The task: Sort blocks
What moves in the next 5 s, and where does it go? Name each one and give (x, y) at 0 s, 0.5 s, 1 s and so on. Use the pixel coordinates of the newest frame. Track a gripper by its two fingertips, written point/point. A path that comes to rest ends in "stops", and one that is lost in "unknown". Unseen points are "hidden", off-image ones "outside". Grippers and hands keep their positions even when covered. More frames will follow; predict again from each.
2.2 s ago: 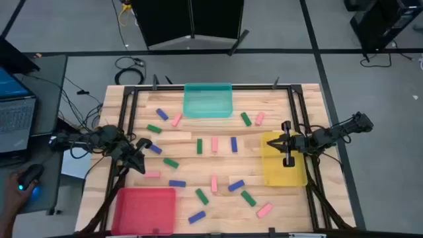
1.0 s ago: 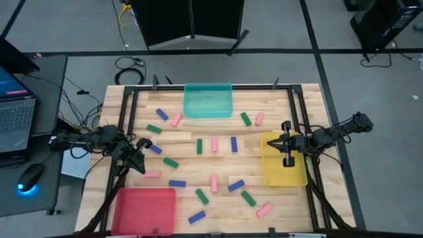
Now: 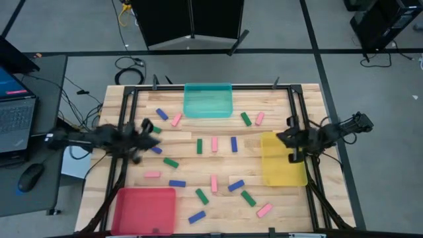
robot's left gripper: (162, 140)/(162, 141) (165, 121)/(165, 121) (178, 146)/(178, 147) (170, 154)/(170, 155) (150, 170)/(150, 171) (148, 170)/(150, 179) (149, 169)/(151, 179) (150, 170)/(151, 173) (157, 170)/(157, 175) (155, 213)/(155, 217) (145, 211)/(147, 225)
robot's right gripper: (278, 134)/(278, 133) (296, 118)/(296, 117) (283, 122)/(283, 121) (273, 126)/(273, 125) (270, 128)/(270, 127) (268, 130)/(268, 129) (268, 129)/(268, 128) (269, 129)/(269, 128) (269, 127)/(269, 127) (265, 124)/(265, 123) (238, 125)/(241, 121)

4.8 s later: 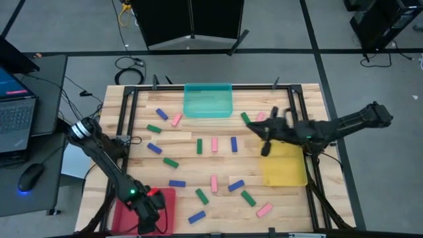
green block: (246, 119) (246, 119) hidden hidden hidden (235, 112) (221, 94) (217, 96) stops
robot's left gripper: (148, 213)/(149, 221) (157, 208)/(157, 224) (172, 155)/(177, 169) (157, 120)/(166, 132) (152, 122)/(162, 131) (154, 125)/(163, 133) (174, 134)/(181, 144) (174, 141)/(178, 152) (155, 145)/(155, 157) stops
robot's right gripper: (245, 126)/(246, 124) (239, 121)/(246, 114) (241, 120)/(249, 114) (242, 124)/(250, 118) (245, 125)/(248, 122) (238, 119)/(241, 116) (218, 93)/(222, 91) (215, 95)/(224, 87) (226, 122)/(230, 109) (234, 145)/(235, 130) (235, 151)/(236, 135)

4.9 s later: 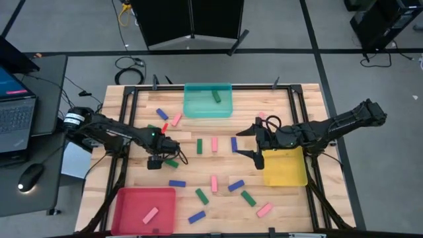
blue block: hidden hidden (149, 153) hidden hidden (260, 153) (274, 161) (274, 174) stops
robot's left gripper: (157, 146)/(157, 157) (156, 147)/(156, 156) (157, 150)/(157, 153) (175, 137)/(175, 140) (230, 137)/(231, 140) (264, 148)/(265, 151) (278, 153)/(279, 159) (273, 145)/(275, 153) (226, 125)/(229, 131) (188, 120)/(190, 126) (178, 124)/(180, 130)
robot's right gripper: (235, 151)/(236, 135) (236, 152)/(236, 136) (236, 152)/(236, 136) (240, 150)/(240, 133) (257, 145)/(255, 128) (260, 142)/(258, 125) (260, 143)/(259, 126) (257, 136)/(259, 119) (257, 100)/(267, 93) (244, 107)/(253, 102) (217, 130)/(224, 124)

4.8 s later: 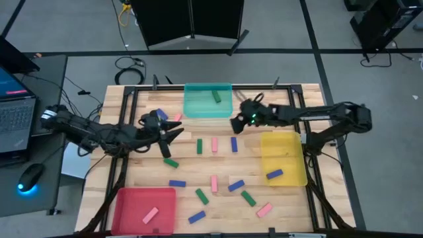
pink block: (215, 144) hidden hidden hidden hidden (182, 163) (165, 189) (162, 204) (161, 205) stops
robot's left gripper: (182, 123)/(184, 129) (174, 127)/(177, 133) (168, 130)/(171, 136) (168, 130)/(171, 136) (168, 130)/(171, 136) (167, 130)/(170, 135) (166, 129)/(169, 134) (167, 129)/(169, 134) (168, 129)/(171, 134) (173, 129)/(176, 132) (195, 134)/(200, 139)
robot's right gripper: (229, 121)/(236, 116) (207, 139)/(214, 132) (208, 146)/(218, 139) (210, 147)/(218, 142) (213, 146)/(216, 144) (180, 161)/(182, 157) (161, 195)/(162, 189) (156, 209)/(156, 200) (168, 191)/(170, 176) (218, 145)/(224, 135) (241, 128)/(248, 119)

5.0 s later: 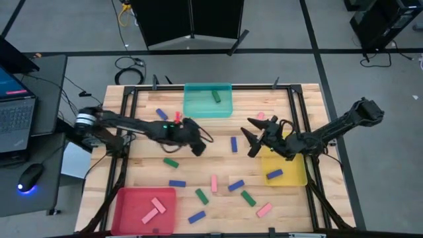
robot's left gripper: (195, 134)/(200, 139) (195, 138)/(206, 145) (195, 143)/(205, 149) (201, 145)/(204, 147) (213, 116)/(216, 119) (205, 99)/(209, 101) (204, 90)/(215, 97) (194, 85)/(205, 93) (177, 85)/(188, 94) (161, 93)/(171, 102) (160, 99)/(169, 107)
robot's right gripper: (241, 128)/(248, 119) (242, 128)/(248, 119) (242, 128)/(248, 119) (243, 126)/(249, 118) (252, 111)/(261, 106) (242, 113)/(250, 107) (251, 107)/(259, 104) (252, 113)/(261, 111) (251, 119)/(264, 118) (254, 119)/(260, 119) (250, 114)/(254, 113)

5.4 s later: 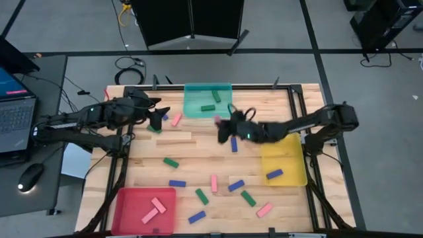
pink block: (219, 122) (182, 165) (159, 192) (161, 198) stops
robot's left gripper: (162, 99)/(170, 108) (166, 103)/(172, 112) (164, 105)/(169, 114) (162, 105)/(168, 113) (160, 97)/(168, 103) (159, 92)/(166, 98) (158, 100)/(161, 109) (164, 108)/(162, 119) (163, 110)/(161, 121) (158, 106)/(165, 114) (156, 105)/(167, 106)
robot's right gripper: (215, 124)/(218, 122) (176, 167)/(178, 163) (151, 198)/(152, 193) (149, 207)/(152, 190) (159, 185)/(165, 170) (165, 206)/(167, 191) (209, 167)/(213, 153) (225, 157)/(228, 144) stops

